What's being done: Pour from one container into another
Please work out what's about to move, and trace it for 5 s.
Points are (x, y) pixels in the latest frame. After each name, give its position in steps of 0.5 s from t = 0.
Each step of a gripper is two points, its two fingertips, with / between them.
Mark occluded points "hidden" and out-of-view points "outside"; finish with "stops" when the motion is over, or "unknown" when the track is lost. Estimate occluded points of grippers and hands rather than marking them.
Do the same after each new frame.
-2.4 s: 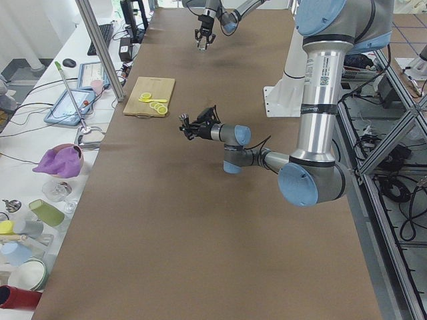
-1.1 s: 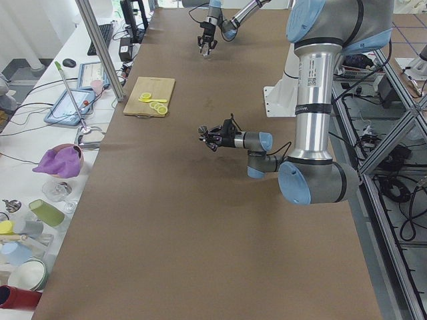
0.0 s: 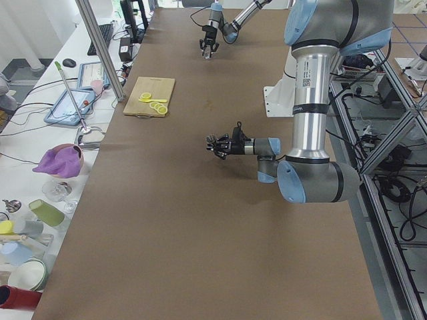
steel jigger: (211, 145) (211, 147) (211, 149) (211, 151) (211, 151) (211, 152) (211, 153) (211, 153) (211, 154) (215, 155) (216, 155)
robot's left gripper: (207, 148)/(208, 145) (206, 150)/(207, 147) (206, 154)/(206, 151) (205, 155)/(206, 152) (205, 155)/(206, 152) (205, 156)/(206, 153) (205, 157)/(206, 154) (205, 157)/(206, 154) (205, 157)/(206, 154) (205, 158)/(206, 154) (207, 162)/(208, 149)
robot's right gripper: (210, 60)/(204, 59) (210, 61)/(204, 59) (211, 60)/(203, 59) (212, 59)/(201, 57) (209, 52)/(198, 49) (202, 40)/(191, 37) (190, 27)/(182, 22) (182, 15)/(176, 8) (184, 2)/outside outside outside

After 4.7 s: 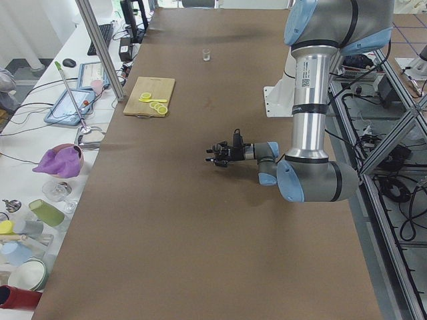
robot's left gripper: (206, 159)/(206, 153) (208, 163)/(209, 149) (212, 162)/(214, 148) (222, 157)/(224, 143) (231, 155)/(234, 141) (237, 156)/(241, 142) (237, 162)/(242, 148) (239, 171)/(245, 156) (241, 175)/(249, 160) (242, 183)/(251, 167) (240, 189)/(247, 172)
robot's right gripper: outside outside outside (213, 8)/(213, 3) (213, 11)/(213, 6) (212, 11)/(213, 6) (212, 11)/(213, 5) (211, 10)/(212, 5) (211, 8)/(212, 3) stops

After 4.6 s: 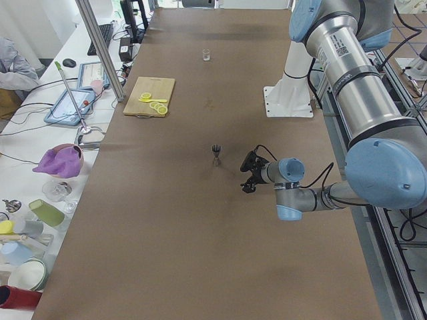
robot's left gripper: (242, 185)/(251, 169) (239, 191)/(245, 173) (229, 199)/(232, 180) (224, 215)/(222, 195) (214, 229)/(217, 208) (199, 229)/(206, 208) (192, 228)/(199, 205) (196, 232)/(201, 208) (193, 230)/(197, 205) (189, 226)/(193, 201) (191, 228)/(193, 203)

